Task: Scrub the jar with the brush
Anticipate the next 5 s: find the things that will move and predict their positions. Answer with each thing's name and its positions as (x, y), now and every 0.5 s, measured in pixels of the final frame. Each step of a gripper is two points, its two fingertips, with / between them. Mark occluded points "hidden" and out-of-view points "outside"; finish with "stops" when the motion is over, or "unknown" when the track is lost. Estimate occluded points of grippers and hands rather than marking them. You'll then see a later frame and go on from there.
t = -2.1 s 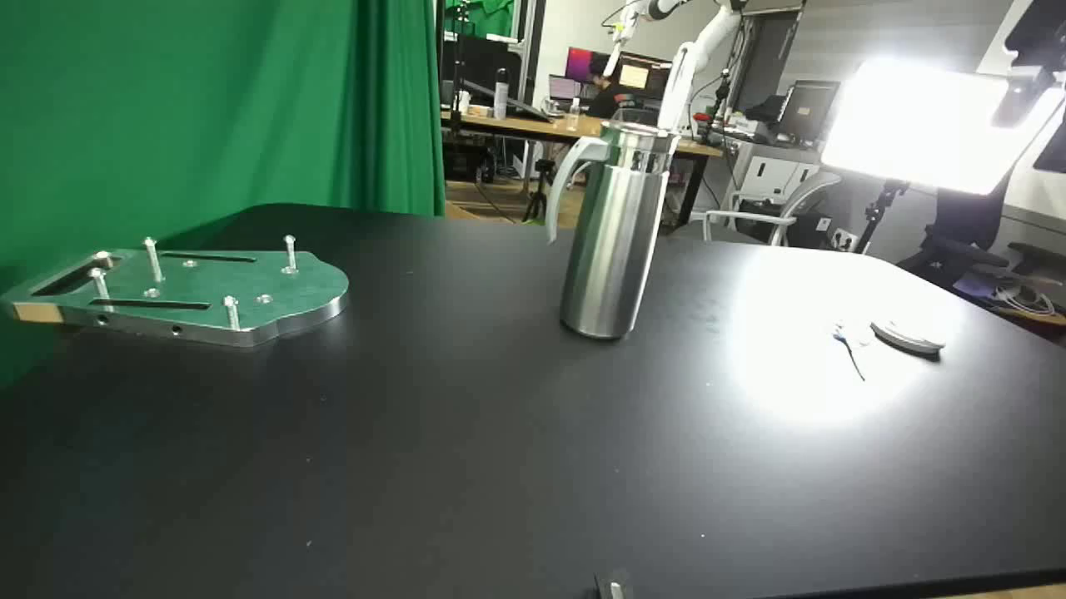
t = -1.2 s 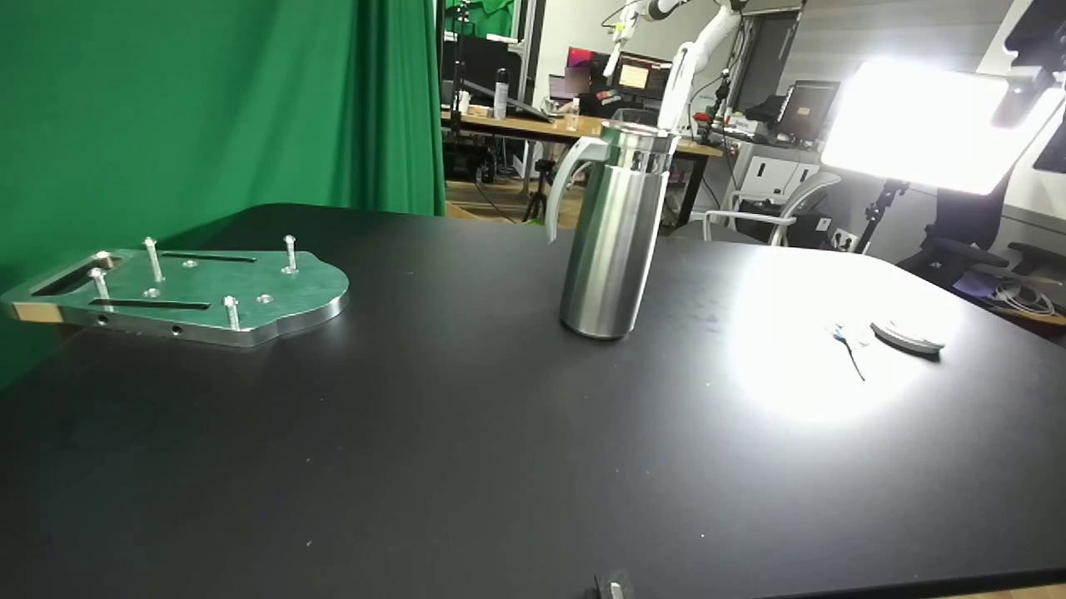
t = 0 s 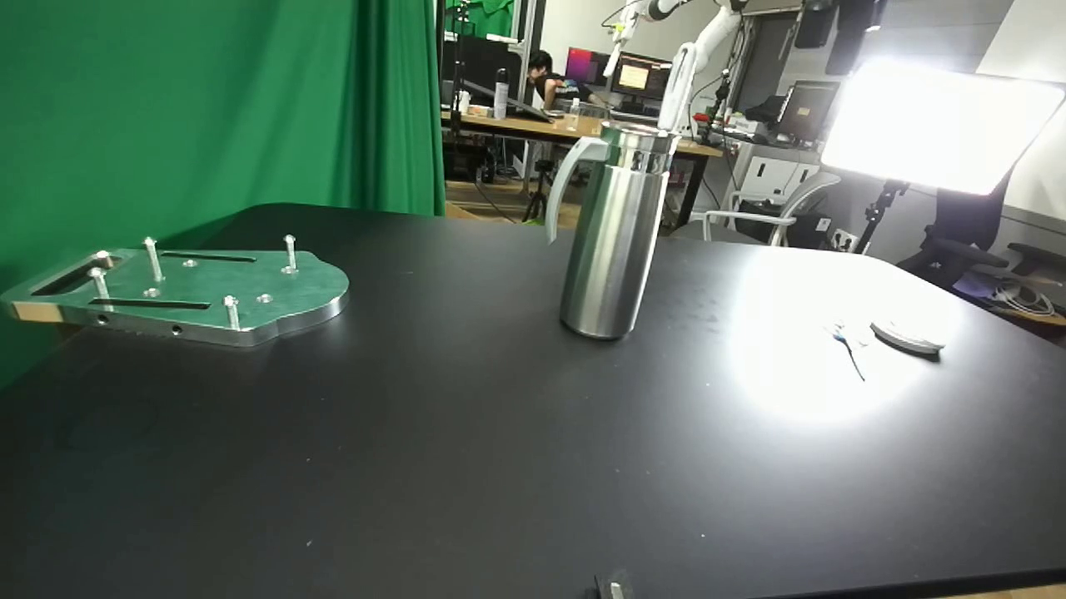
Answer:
white bottle brush: (645, 181) (645, 181) (645, 181) (645, 181) (645, 181) (643, 179) (640, 176) (646, 129) (659, 82) (666, 72) (671, 130)
black robot gripper: (806, 47)/(836, 73) (733, 56)/(741, 73) (688, 60)/(705, 51) (677, 69)/(693, 56) (678, 79)/(688, 71) (682, 76)/(690, 70) (689, 65)/(696, 59) (703, 13)/(710, 12) (724, 0)/(730, 0) (735, 0)/(741, 0) (736, 14)/(743, 11)

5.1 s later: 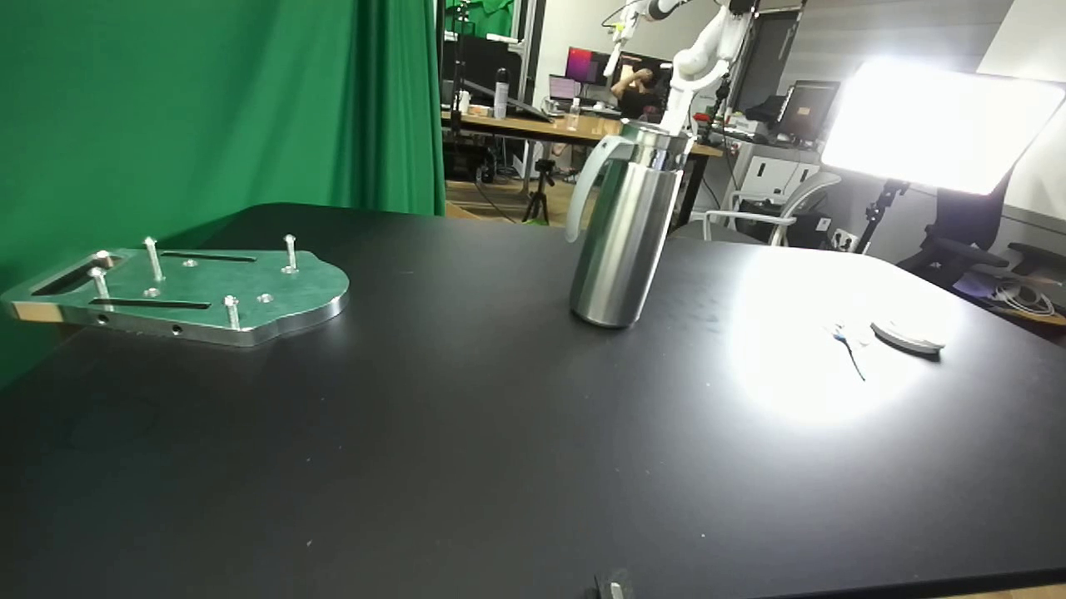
stainless steel jar with handle: (628, 223) (658, 232) (661, 235) (661, 235) (661, 235) (669, 235) (677, 236) (683, 238) stops
white bottle brush: (671, 140) (688, 180) (691, 181) (715, 108) (715, 78) (716, 114) (717, 149) (717, 170) (721, 161) (733, 107) (732, 77)
black robot gripper: (736, 17)/(743, 13) (736, 82)/(744, 77) (741, 73)/(748, 70) (768, 0)/(775, 0) (773, 0)/(779, 0) (774, 17)/(782, 15) (776, 33)/(784, 31) (775, 49)/(784, 46) (779, 42)/(787, 39) (794, 2)/(801, 2) (798, 0)/(804, 0)

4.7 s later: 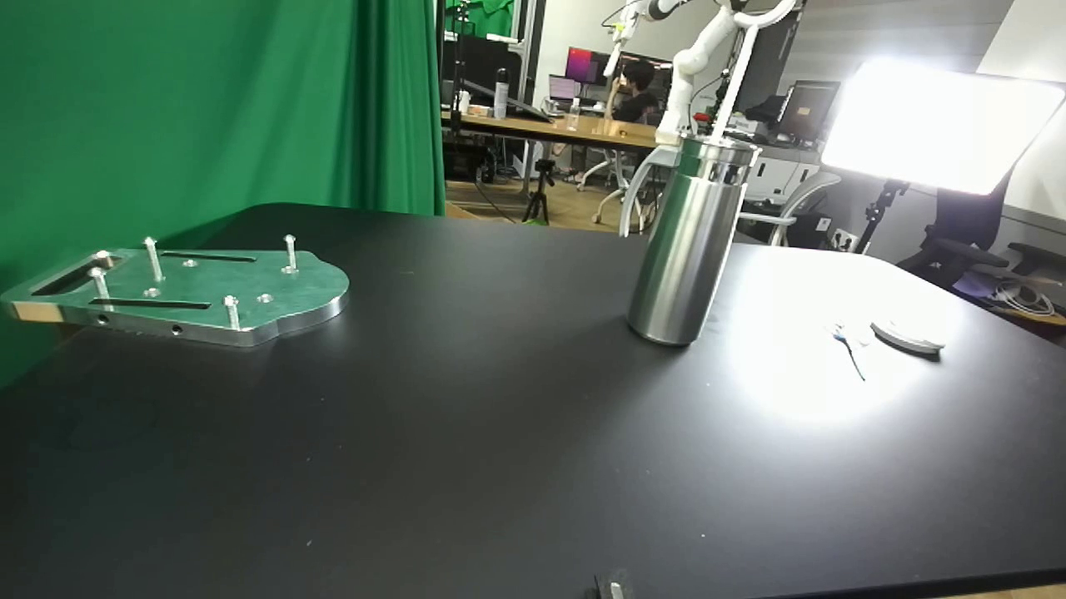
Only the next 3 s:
stainless steel jar with handle: (688, 240) (683, 233) (687, 235) (695, 237) (703, 240) (708, 241) (712, 243)
white bottle brush: (736, 88) (728, 68) (736, 75) (749, 113) (752, 160) (743, 173) (735, 186)
black robot gripper: (799, 0)/(806, 0) (796, 0)/(803, 0) (810, 0)/(817, 0) (815, 7)/(822, 7) (822, 39)/(831, 42) (820, 48)/(831, 54) (817, 58)/(831, 67)

